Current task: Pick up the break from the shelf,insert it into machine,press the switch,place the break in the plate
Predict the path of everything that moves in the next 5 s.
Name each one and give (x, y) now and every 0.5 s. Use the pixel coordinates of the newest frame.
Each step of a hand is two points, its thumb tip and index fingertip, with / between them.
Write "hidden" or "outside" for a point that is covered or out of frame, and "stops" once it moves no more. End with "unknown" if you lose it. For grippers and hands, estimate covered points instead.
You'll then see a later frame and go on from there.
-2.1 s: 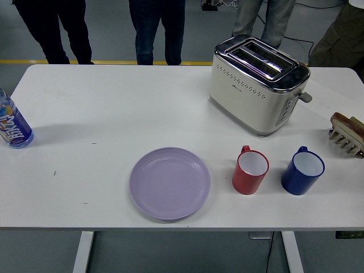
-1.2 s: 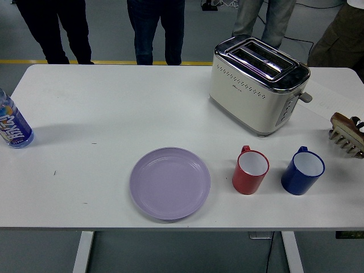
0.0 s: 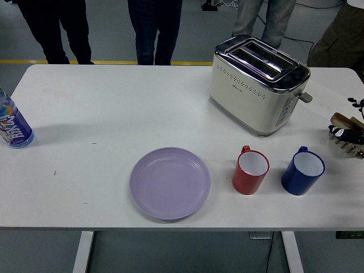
slice of bread: (348, 134) (348, 134) (348, 134) (348, 134) (348, 134) (348, 134) (349, 133) (348, 131) (349, 127) (355, 119) (359, 108)
black and white robot hand: (330, 127)/(348, 100) (330, 130)/(348, 103) (333, 127)/(347, 105) (334, 126)/(345, 109) (334, 125)/(343, 111) (335, 124)/(342, 113) (338, 123)/(344, 113) (345, 118)/(346, 109) (351, 112)/(352, 104) (356, 107)/(358, 98) outside

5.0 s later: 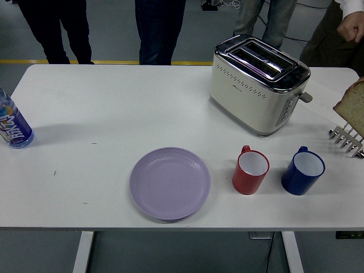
slice of bread: (359, 108) (362, 91) (362, 69) (349, 53) (339, 43) (325, 36) (311, 36) (299, 36) (287, 37) (276, 38) (268, 38)
black and white robot hand: outside outside outside (362, 23)/(363, 17) (351, 12)/(354, 7) (333, 6)/(336, 2) (317, 6)/(320, 2) (302, 6)/(306, 3) (288, 7)/(292, 4) (276, 9)/(280, 5) (269, 9)/(272, 5)
human hand on the left: (358, 42)/(349, 39) (302, 31)/(296, 28) outside outside outside outside outside outside outside outside outside

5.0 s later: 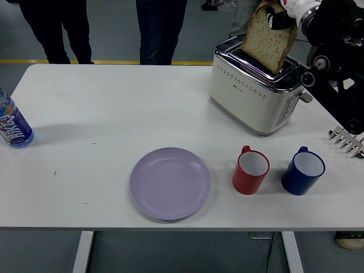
slice of bread: (268, 38) (265, 38) (264, 38) (266, 41) (267, 44) (266, 48) (265, 51) (254, 61) (258, 63) stops
black and white robot hand: (269, 9)/(272, 5) (265, 10)/(268, 6) (264, 12)/(267, 7) (265, 15)/(268, 10) (267, 18)/(269, 12) (265, 22)/(267, 15) (263, 26)/(264, 18) (257, 38)/(257, 15) (261, 32)/(265, 6) (276, 22)/(289, 4) (301, 16)/(310, 1)

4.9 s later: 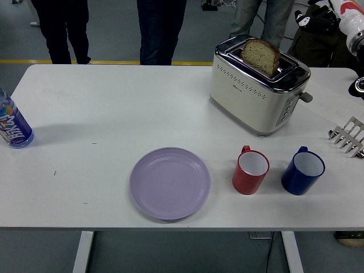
black and white robot hand: (297, 13)/(309, 2) (316, 28)/(320, 7) (332, 42)/(337, 24) (341, 57)/(348, 40) (333, 75)/(343, 55) (329, 89)/(329, 72) (326, 98)/(324, 82) (322, 104)/(318, 88) (318, 106)/(313, 90) (314, 108)/(308, 93) (314, 111)/(308, 96)
human hand on the left: outside outside (341, 2)/(330, 6) (346, 6)/(332, 16) (351, 11)/(337, 22) (349, 2)/(334, 13) (343, 1)/(330, 10) (340, 0)/(326, 6) (338, 0)/(325, 6) (363, 74)/(359, 84) (363, 76)/(359, 87)
human hand on the right: outside (348, 78)/(357, 92) (352, 80)/(363, 95) (353, 80)/(363, 95) (354, 79)/(363, 94) (354, 78)/(363, 94) (354, 78)/(363, 94) (354, 78)/(363, 93) (354, 78)/(363, 93) outside outside

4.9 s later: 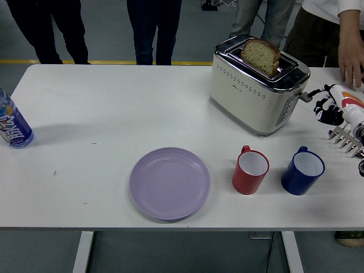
slice of bread: (258, 63) (257, 65) (256, 70) (255, 75) (254, 76) (254, 76) (255, 63) stops
gray toaster lever: (305, 97) (304, 100) (302, 104) (300, 107) (300, 109) (300, 109) (305, 98) stops
black and white robot hand: (315, 110)/(308, 95) (312, 113)/(306, 98) (309, 118)/(303, 103) (309, 123)/(302, 108) (310, 124)/(303, 109) (312, 125)/(304, 109) (317, 125)/(311, 110) (327, 125)/(321, 110) (339, 109)/(334, 93) (341, 92)/(343, 75) (334, 75)/(338, 56)

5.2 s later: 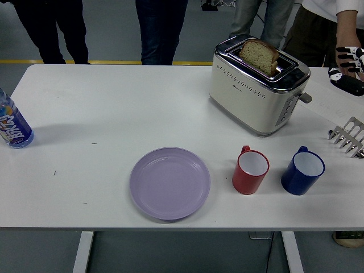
black and white robot hand: (332, 69)/(336, 49) (312, 57)/(320, 32) (291, 49)/(299, 24) (276, 44)/(285, 22) (265, 44)/(273, 22) (257, 47)/(264, 25) (251, 51)/(259, 29) (249, 54)/(256, 34) (249, 57)/(255, 39) stops
human hand on the left: (363, 75)/(363, 84) (363, 77)/(363, 86) (363, 80)/(363, 89) (363, 82)/(362, 92) (363, 81)/(355, 92) (363, 79)/(359, 90) (363, 77)/(363, 88) (362, 74)/(358, 84) (351, 81)/(344, 90) (355, 80)/(347, 89) (355, 80)/(347, 89)

